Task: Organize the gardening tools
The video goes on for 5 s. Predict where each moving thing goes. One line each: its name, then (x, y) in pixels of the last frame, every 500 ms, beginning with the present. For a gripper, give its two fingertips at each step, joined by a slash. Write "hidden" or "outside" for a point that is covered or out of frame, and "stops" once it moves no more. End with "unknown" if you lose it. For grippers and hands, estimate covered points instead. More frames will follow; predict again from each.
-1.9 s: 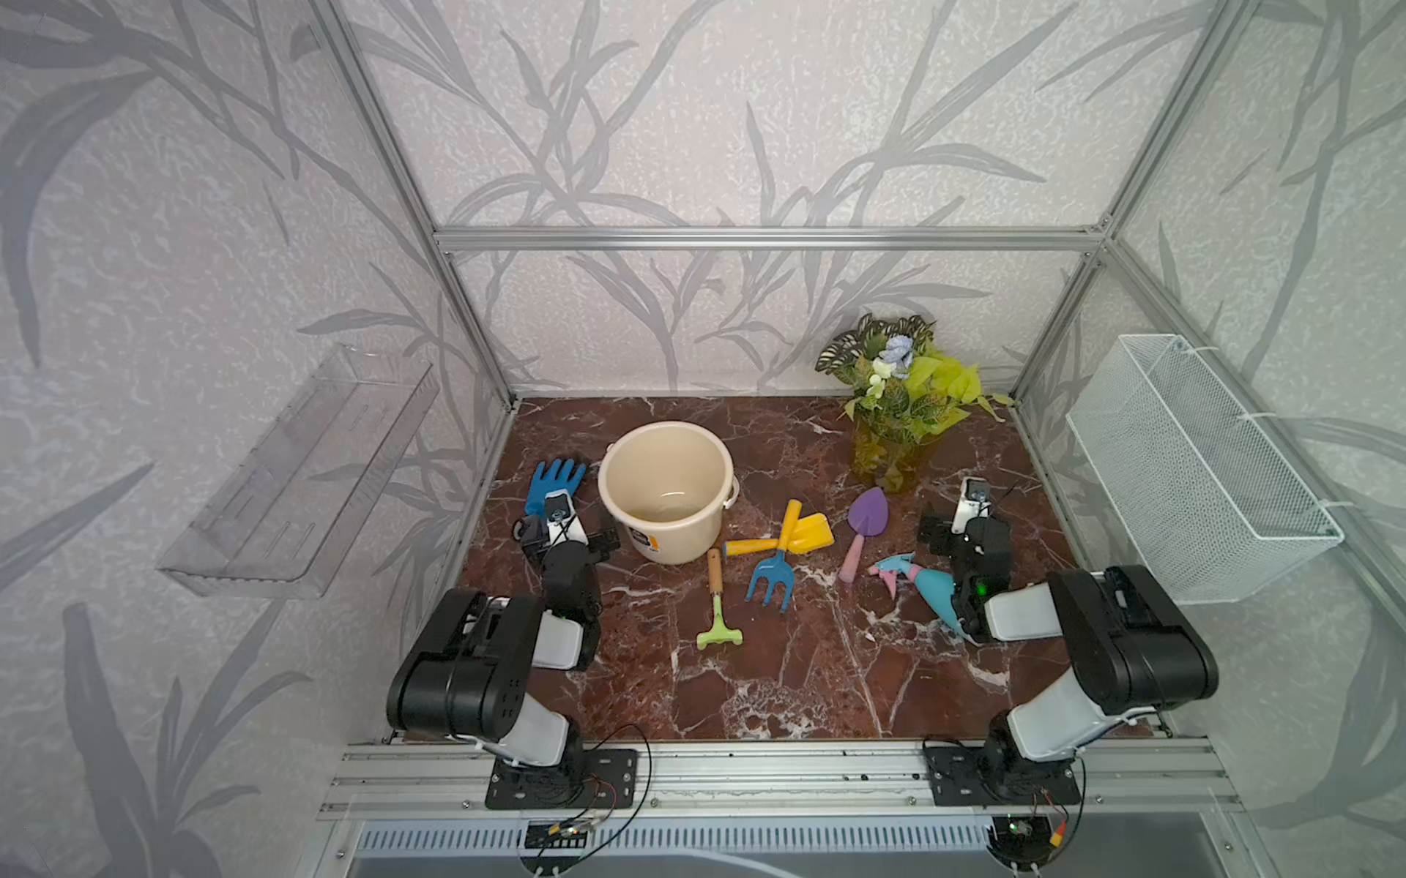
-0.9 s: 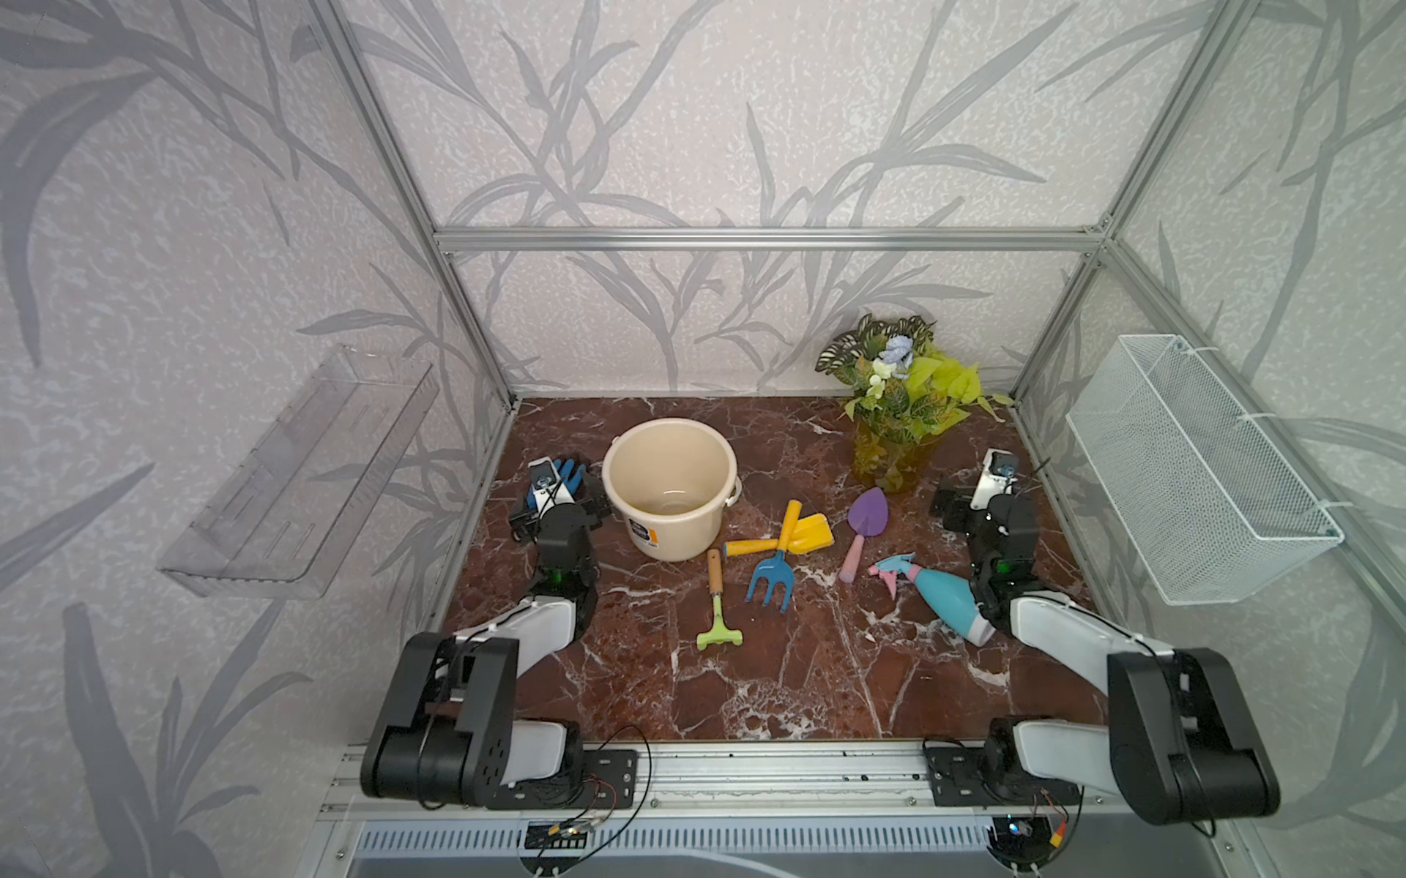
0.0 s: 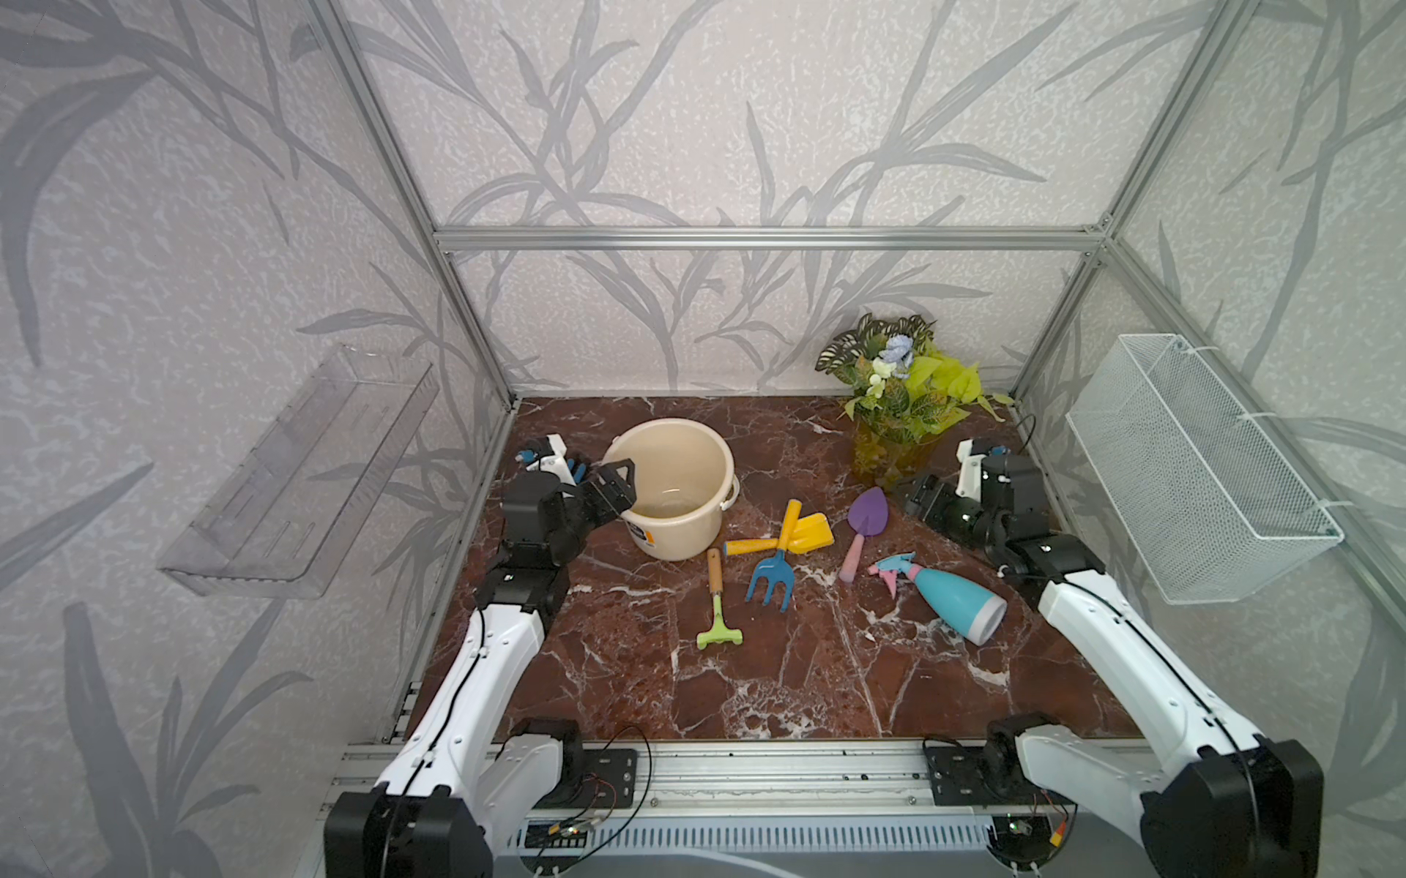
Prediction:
purple trowel with pink handle: (863, 529) (863, 529) (863, 529) (856, 529) (811, 493) (769, 496) (753, 509) (729, 472) (686, 454) (667, 469) (656, 481)
robot's left gripper: (593, 483)/(631, 464) (658, 509)/(697, 501) (657, 512)/(698, 503) (660, 512)/(701, 503) (684, 478)/(720, 474) (722, 475)/(751, 475) (748, 475)/(750, 475) (727, 426)/(730, 426) (666, 392)/(669, 392) (642, 429)/(646, 429) (637, 428)/(647, 428)
robot's right gripper: (895, 484)/(929, 505) (847, 530)/(878, 540) (841, 553)/(863, 561) (845, 555)/(857, 559) (821, 546)/(834, 544) (785, 562)/(796, 553) (776, 568)/(786, 558) (782, 543)/(814, 519) (828, 531)/(867, 515) (833, 535)/(872, 521) (831, 540)/(871, 526)

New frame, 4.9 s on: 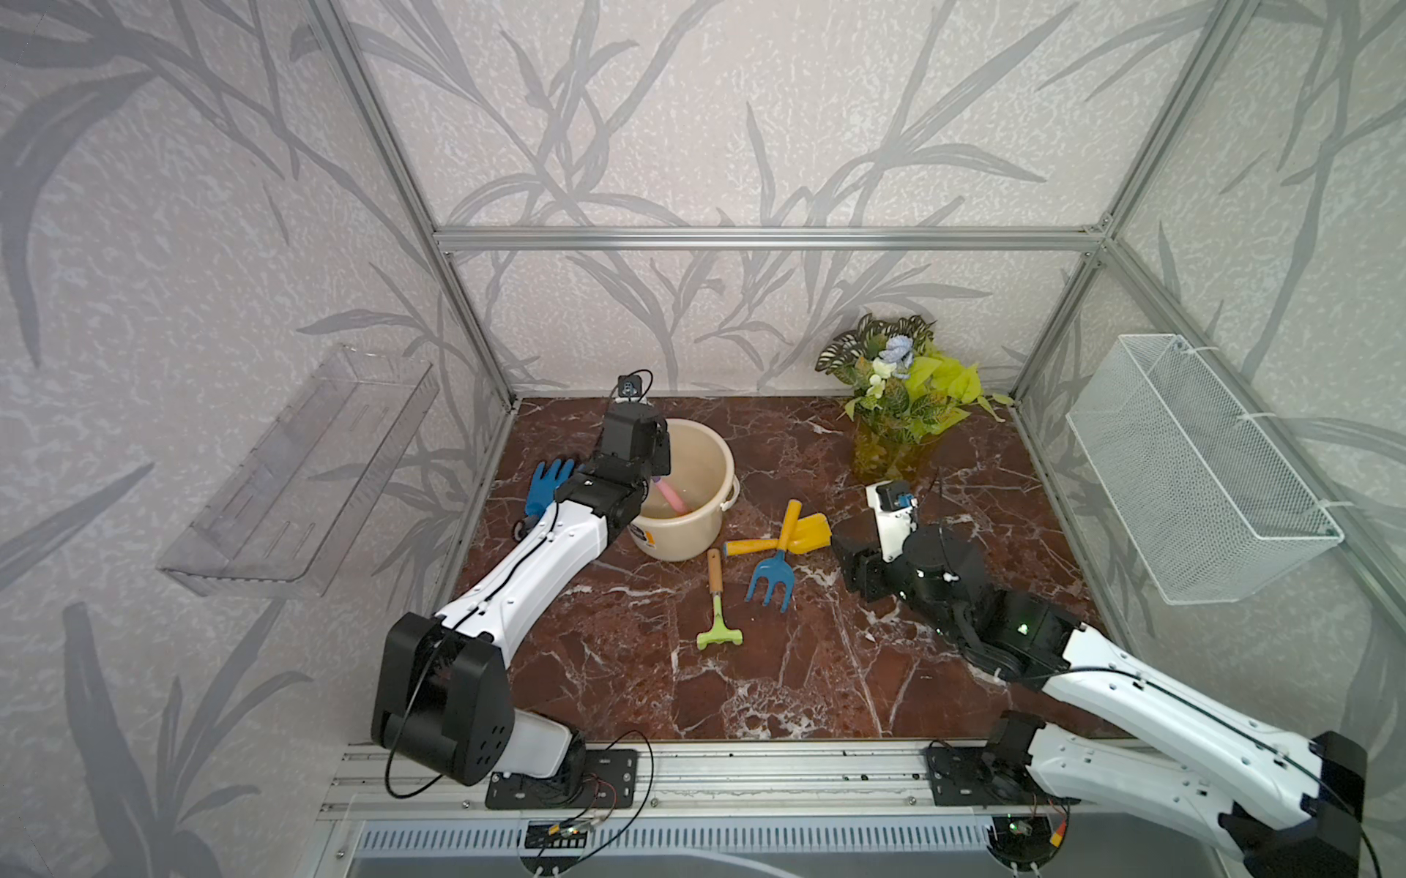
blue fork with yellow handle: (776, 560) (776, 560) (776, 560) (776, 560) (776, 560) (776, 560) (780, 560) (789, 561) (811, 554) stops
robot's left gripper: (640, 431)/(643, 431) (634, 425)/(652, 425) (627, 418)/(658, 417) (635, 457)/(685, 453) (643, 508)/(690, 502) (644, 513)/(690, 506) (645, 513)/(690, 505) (647, 513)/(690, 506) (661, 503)/(703, 497) (727, 496)/(769, 497) (781, 494)/(816, 499)
robot's right gripper: (832, 539)/(872, 525) (826, 543)/(866, 529) (815, 542)/(854, 532) (791, 547)/(827, 543) (775, 549)/(800, 550) (772, 552)/(791, 554) (776, 552)/(785, 553) (780, 556)/(789, 557) (802, 545)/(810, 544) (813, 537)/(821, 533) (803, 549)/(811, 544)

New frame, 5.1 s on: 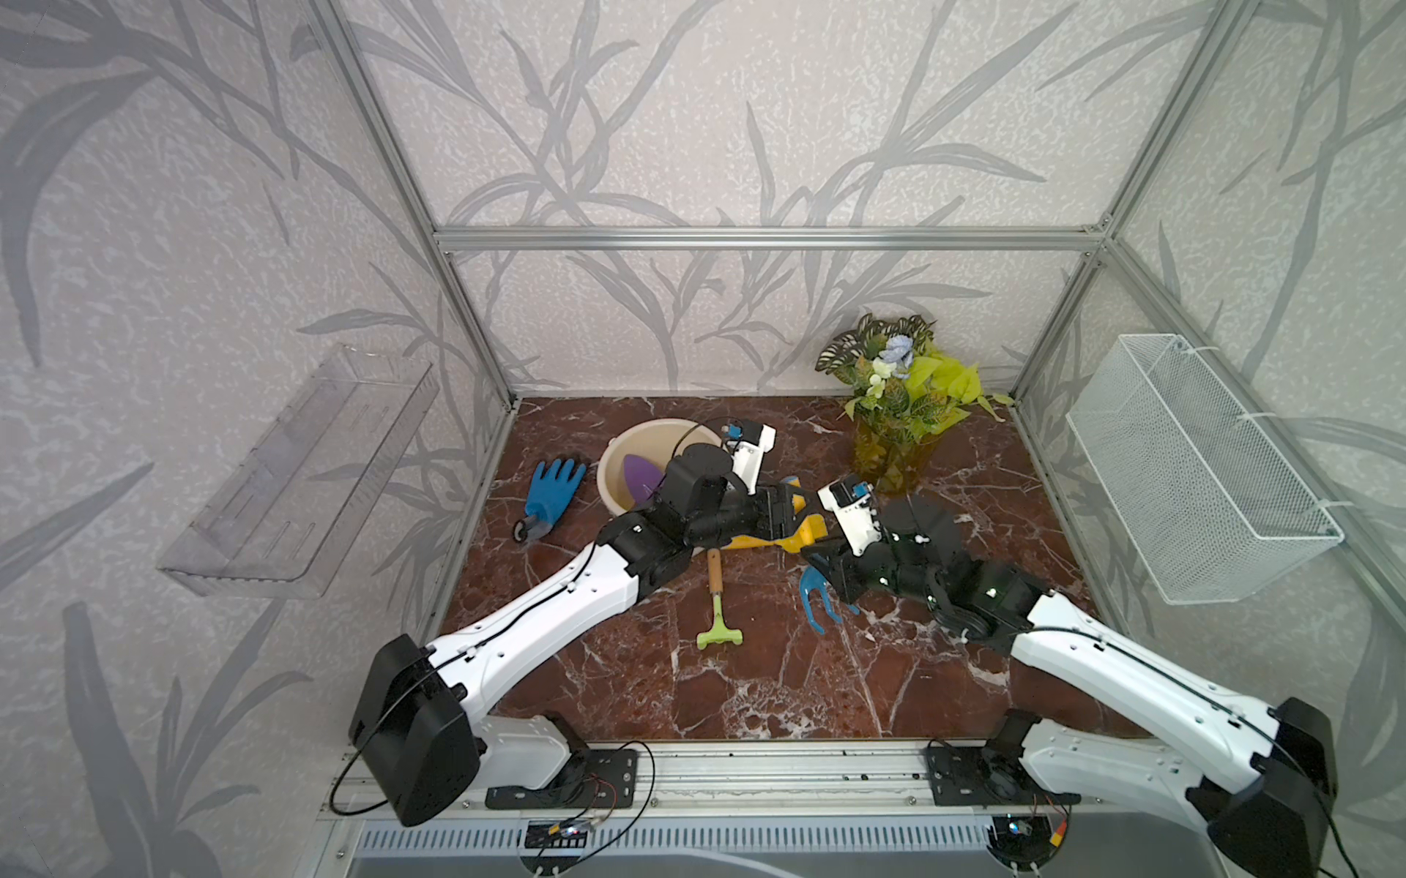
blue fork with yellow handle: (811, 564) (797, 531) (710, 464) (659, 458) (654, 475) (659, 490) stops
robot's left gripper: (790, 494)/(816, 498) (799, 484)/(811, 486) (684, 397)/(699, 396) (624, 396)/(640, 394) (640, 422)/(655, 419) (624, 423)/(664, 417) (620, 421)/(664, 414) (657, 499)/(698, 497) (656, 525)/(697, 521) stops
robot's right gripper: (803, 552)/(810, 547) (800, 552)/(819, 539) (819, 538)/(848, 523) (821, 537)/(850, 524) (826, 540)/(856, 527) (821, 541)/(852, 529) (798, 545)/(828, 537) (783, 561)/(811, 556) (771, 551)/(796, 559) (753, 543)/(776, 557) (769, 526)/(791, 542)

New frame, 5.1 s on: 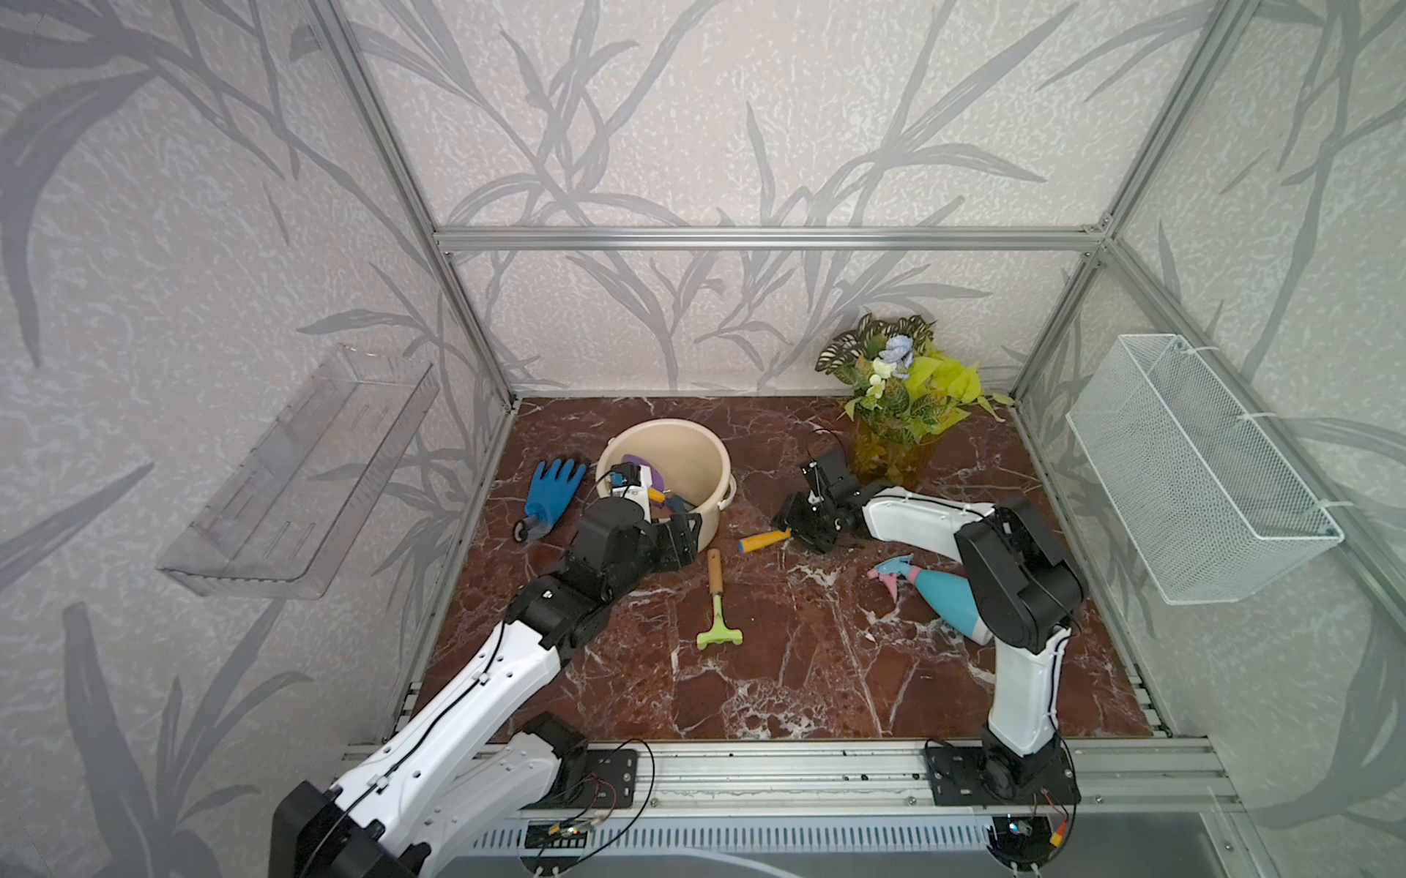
yellow shovel: (795, 529) (793, 528) (784, 529) (789, 536) (794, 532) (774, 498) (745, 494) (735, 490) (693, 437) (669, 455) (660, 473)
robot's left gripper: (659, 523)/(699, 519) (660, 523)/(700, 519) (660, 521)/(700, 517) (661, 520)/(701, 516) (665, 502)/(704, 498) (685, 487)/(728, 486) (714, 482)/(735, 481) (723, 464)/(727, 464) (664, 393)/(670, 393) (641, 412)/(646, 412) (633, 429)/(639, 428)
robot's right gripper: (772, 523)/(794, 539) (776, 526)/(797, 534) (778, 538)/(794, 543) (786, 553)/(797, 555) (797, 551)/(808, 552) (773, 529)/(784, 525) (753, 537)/(763, 529) (742, 535)/(763, 519) (772, 512)/(807, 495) (788, 514)/(824, 500) (792, 516)/(827, 502)

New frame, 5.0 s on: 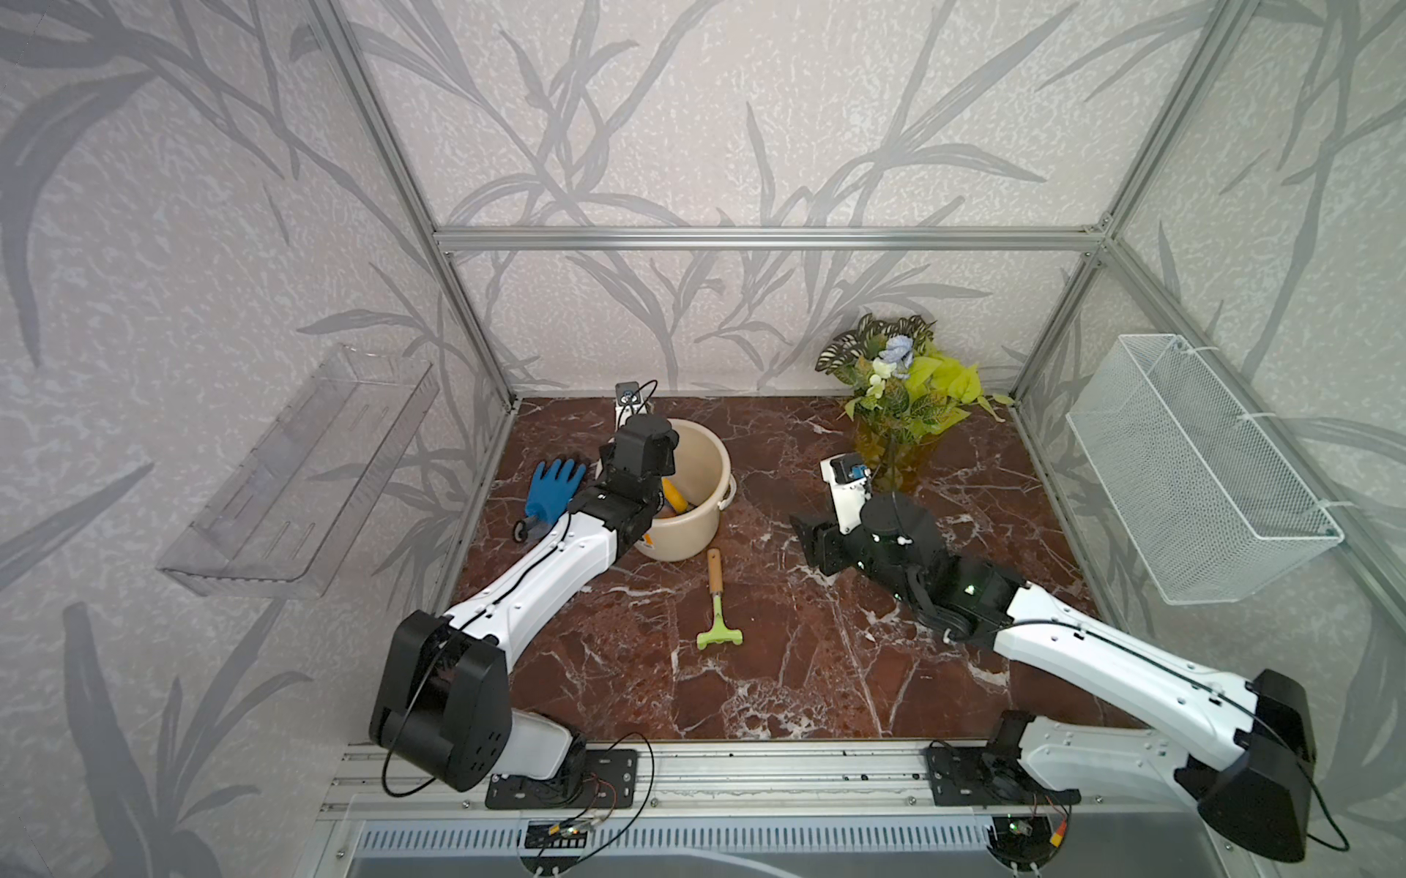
green rake with wooden handle: (718, 604) (718, 604) (718, 604) (718, 604) (718, 604) (720, 603) (744, 596) (796, 584) (801, 582) (802, 580) (802, 543)
robot's left gripper: (631, 430)/(638, 429) (611, 437)/(642, 431) (606, 428)/(650, 419) (602, 488)/(647, 477) (603, 525)/(646, 511) (602, 525)/(646, 511) (606, 525)/(649, 510) (613, 522)/(656, 508) (616, 521)/(658, 508) (623, 518)/(665, 504) (665, 498)/(704, 491)
robot's right gripper: (792, 516)/(827, 502) (791, 519)/(826, 505) (765, 546)/(797, 535) (731, 593)/(759, 582) (711, 613)/(733, 604) (709, 616)/(725, 609) (746, 604)/(754, 601) (800, 592)/(812, 589) (798, 589)/(813, 586) (800, 585)/(807, 584) (798, 543)/(806, 540)

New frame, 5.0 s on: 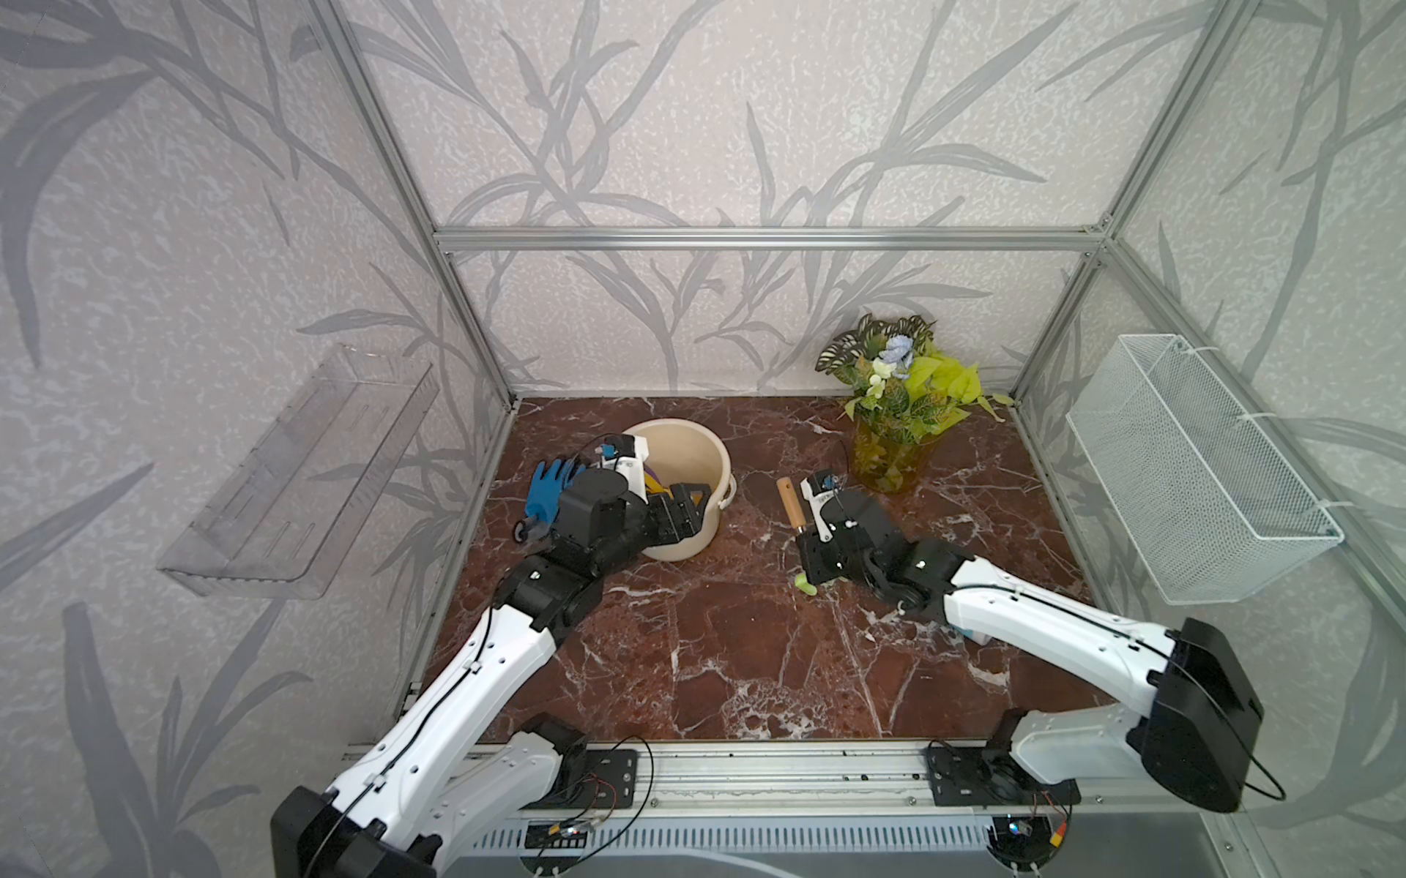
green rake with wooden handle: (802, 540) (789, 552) (776, 538) (763, 521) (690, 454) (663, 482) (663, 487) hidden hidden hidden hidden
robot's left gripper: (670, 497)/(709, 490) (730, 492)/(765, 490) (765, 489)/(774, 489) (746, 460)/(758, 461) (661, 394)/(676, 393) (648, 436)/(662, 435) (639, 437)/(669, 433) (643, 425)/(681, 421) (691, 470)/(732, 471) (690, 494)/(731, 496) (690, 501)/(731, 504)
robot's right gripper: (799, 540)/(806, 538) (781, 546)/(788, 541) (776, 550)/(783, 544) (780, 531)/(816, 509) (822, 518)/(862, 505) (834, 518)/(875, 507) (840, 523)/(881, 514) (851, 519)/(891, 516) (872, 511)/(914, 514) (898, 526)/(942, 529) (898, 549)/(934, 548)

